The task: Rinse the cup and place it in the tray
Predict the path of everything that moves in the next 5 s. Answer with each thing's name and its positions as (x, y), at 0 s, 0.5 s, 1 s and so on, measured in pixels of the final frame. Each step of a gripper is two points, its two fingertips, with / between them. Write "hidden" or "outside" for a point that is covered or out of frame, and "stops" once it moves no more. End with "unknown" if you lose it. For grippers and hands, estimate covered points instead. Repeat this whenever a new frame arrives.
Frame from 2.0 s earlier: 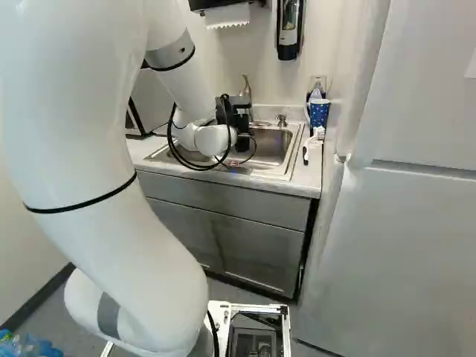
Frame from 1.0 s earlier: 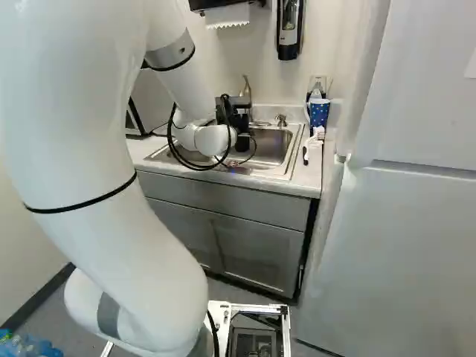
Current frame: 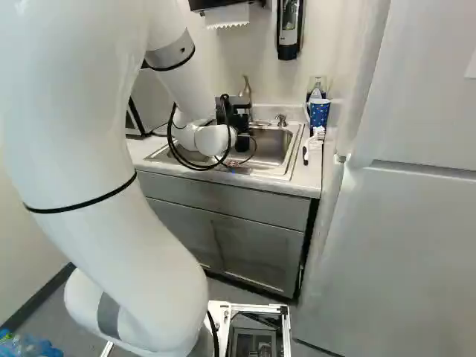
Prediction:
black cup: (241, 135) (241, 135) (241, 135) (241, 135) (241, 135) (241, 135) (239, 135) (230, 135) (220, 135) (211, 130) (205, 126)
black robot gripper: (231, 132)/(251, 132) (231, 132)/(251, 132) (231, 132)/(251, 132) (231, 132)/(251, 132) (231, 132)/(251, 132) (230, 132)/(251, 132) (229, 132)/(250, 132) (219, 130)/(240, 130) (209, 130)/(230, 130) (199, 125)/(220, 125) (194, 121)/(215, 121)

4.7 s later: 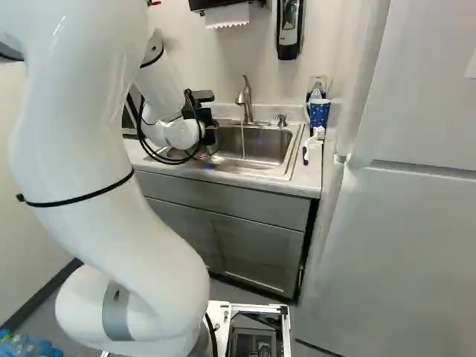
black cup: (207, 129) (204, 124) (202, 120) (200, 116) (201, 115) (202, 115) (203, 113) (204, 113) stops
black robot gripper: (196, 123)/(216, 123) (193, 119)/(214, 119) (191, 114)/(212, 114) (190, 110)/(210, 111) (191, 108)/(210, 115) (193, 106)/(210, 118) (196, 104)/(208, 120) (199, 103)/(206, 122) (201, 103)/(204, 123) (204, 103)/(202, 123) (205, 103)/(201, 123)

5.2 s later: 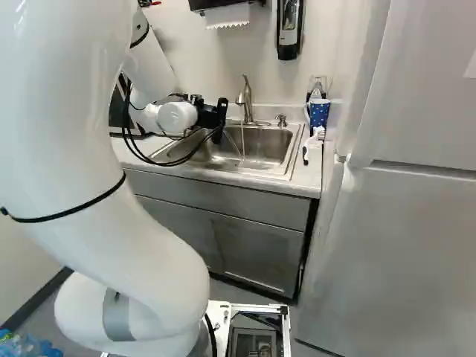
black cup: (208, 114) (208, 114) (208, 114) (207, 111) (204, 105) (203, 103) (203, 103) (201, 103) (200, 104) stops
black robot gripper: (206, 103)/(201, 123) (206, 103)/(201, 123) (206, 103)/(201, 123) (204, 100)/(199, 120) (200, 94)/(199, 115) (198, 93)/(201, 114) (195, 93)/(203, 112) (193, 93)/(206, 110) (191, 95)/(208, 108) (188, 97)/(208, 106) (187, 99)/(209, 103)

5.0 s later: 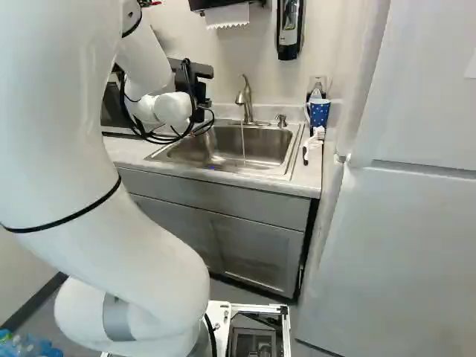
black cup: (197, 106) (198, 107) (194, 106) (189, 105) (187, 108) (184, 113) (184, 117) stops
black robot gripper: (187, 99)/(209, 103) (187, 100)/(209, 100) (184, 99)/(204, 99) (179, 98)/(199, 98) (177, 103)/(196, 102) (176, 108)/(193, 107) (176, 112)/(193, 111) (176, 112)/(193, 111) (174, 113)/(195, 112) (170, 112)/(199, 111) (168, 107)/(199, 106)

